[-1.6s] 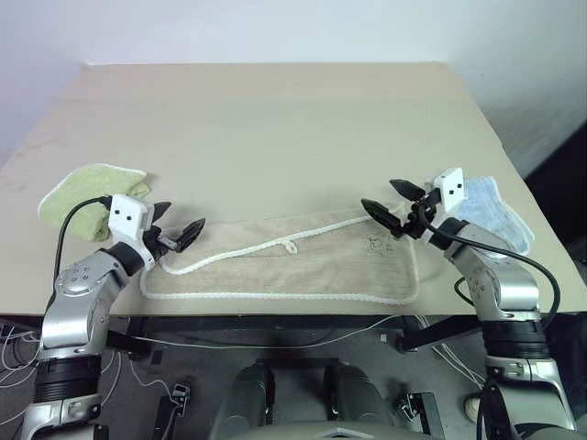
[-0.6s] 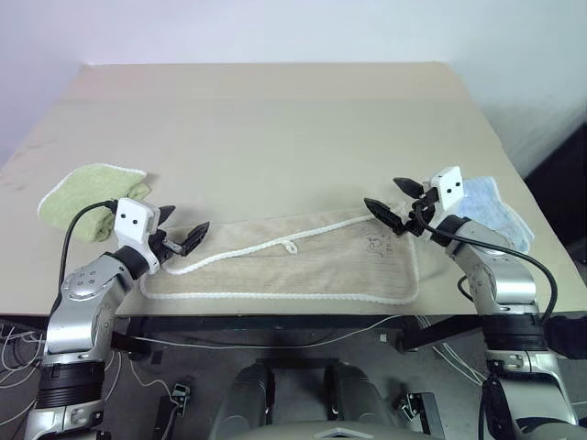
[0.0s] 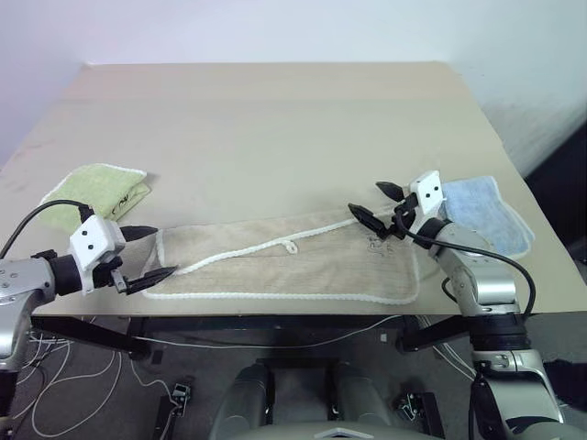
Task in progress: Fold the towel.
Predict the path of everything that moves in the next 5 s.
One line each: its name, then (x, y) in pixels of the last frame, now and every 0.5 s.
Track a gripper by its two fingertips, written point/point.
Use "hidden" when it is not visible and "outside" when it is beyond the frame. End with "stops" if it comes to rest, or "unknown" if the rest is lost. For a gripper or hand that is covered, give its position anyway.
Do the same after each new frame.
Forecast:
beige towel: (286, 256) (286, 256) (286, 256) (286, 256) (286, 256) (286, 255) (285, 255) (284, 230) (283, 199) (282, 169) (283, 180)
left gripper: (159, 229)/(178, 267) (174, 230)/(188, 270) (184, 229)/(193, 270) (170, 219)/(179, 263) (164, 224)/(171, 266) (166, 236)/(170, 260) (169, 249)/(170, 254) (160, 210)/(162, 215) (150, 162)/(154, 166) (140, 113)/(146, 117) (137, 163)/(142, 168)
right gripper: (376, 183)/(348, 203) (377, 187)/(348, 207) (377, 190)/(349, 210) (377, 190)/(348, 209) (375, 191)/(347, 210) (385, 191)/(360, 216) (395, 191)/(373, 222) (404, 167)/(391, 193) (410, 139)/(403, 155) (416, 111)/(415, 116) (429, 152)/(428, 158)

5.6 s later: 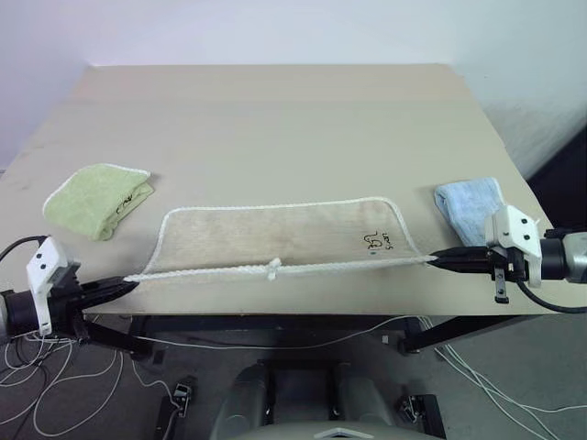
beige towel: (280, 239) (279, 233) (277, 227) (277, 227) (277, 227) (277, 227) (279, 226) (287, 226) (295, 226) (287, 227) (282, 226)
left gripper: (137, 278)/(139, 282) (145, 242)/(152, 248) (153, 215)/(166, 224) (114, 201)/(146, 215) (169, 214)/(196, 236) (221, 227)/(242, 256) (231, 230)/(252, 259) (232, 230)/(253, 258) (232, 229)/(253, 258) (232, 233)/(254, 260) (223, 233)/(248, 251)
right gripper: (429, 255)/(427, 262) (415, 218)/(412, 229) (399, 190)/(393, 207) (427, 171)/(402, 190) (414, 219)/(396, 215) (397, 250)/(390, 229) (393, 230)/(391, 217) (382, 218)/(379, 213) (370, 205)/(367, 209) (331, 227)/(324, 235) (328, 212)/(315, 225)

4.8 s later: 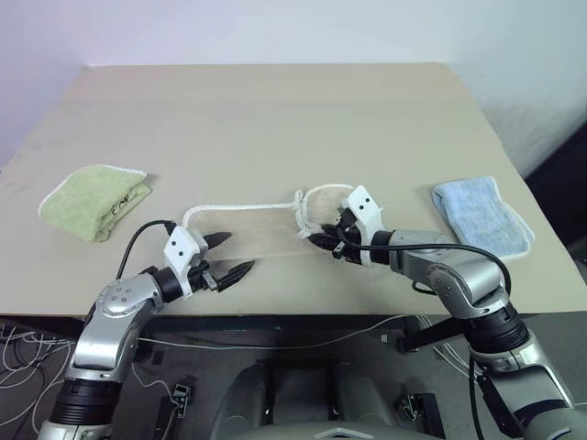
beige towel: (283, 226) (281, 225) (281, 225) (282, 226) (286, 229) (287, 229) (284, 227) (275, 226) (268, 221) (282, 214) (293, 223)
left gripper: (232, 234)/(255, 260) (210, 231)/(237, 237) (196, 255)/(214, 243) (195, 258)/(201, 243) (198, 258)/(205, 241) (199, 255)/(202, 247) (194, 253)/(195, 247) (180, 242)/(182, 238) (206, 219)/(208, 219) (281, 194)/(283, 198) (327, 231)/(329, 236)
right gripper: (321, 225)/(307, 237) (338, 192)/(326, 207) (317, 217)/(316, 220) (316, 211)/(315, 215) (318, 210)/(317, 214) (318, 207)/(317, 210) (319, 210)/(318, 213) (318, 210)/(317, 213) (325, 202)/(323, 205) (337, 190)/(335, 192) (348, 186)/(347, 189)

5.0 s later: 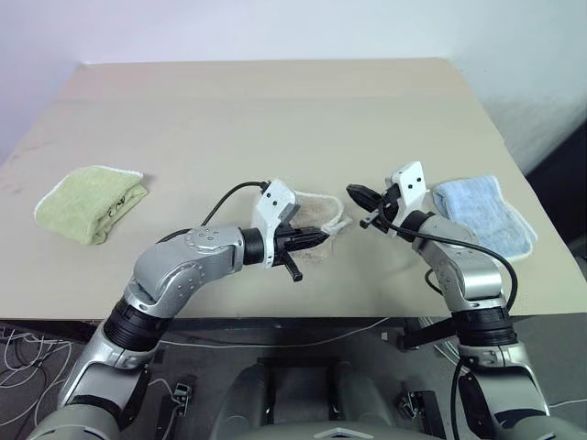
beige towel: (293, 223) (295, 227) (295, 227) (295, 227) (295, 227) (293, 228) (291, 228) (289, 228) (344, 195) (451, 170) (487, 201)
left gripper: (327, 231)/(329, 236) (319, 203)/(341, 216) (286, 198)/(299, 204) (272, 205)/(274, 208) (239, 181)/(241, 183) (230, 196)/(232, 199) (220, 211)/(222, 214) (220, 218)/(222, 220) (231, 219)/(232, 222) (254, 220)/(255, 223) (271, 222)/(272, 225)
right gripper: (348, 186)/(347, 189) (350, 186)/(349, 189) (338, 193)/(336, 196) (321, 205)/(318, 209) (337, 203)/(330, 210) (320, 219)/(314, 219) (303, 236)/(298, 228) (299, 234)/(297, 228) (351, 197)/(349, 193) (455, 178)/(453, 173) (500, 222)/(500, 211)

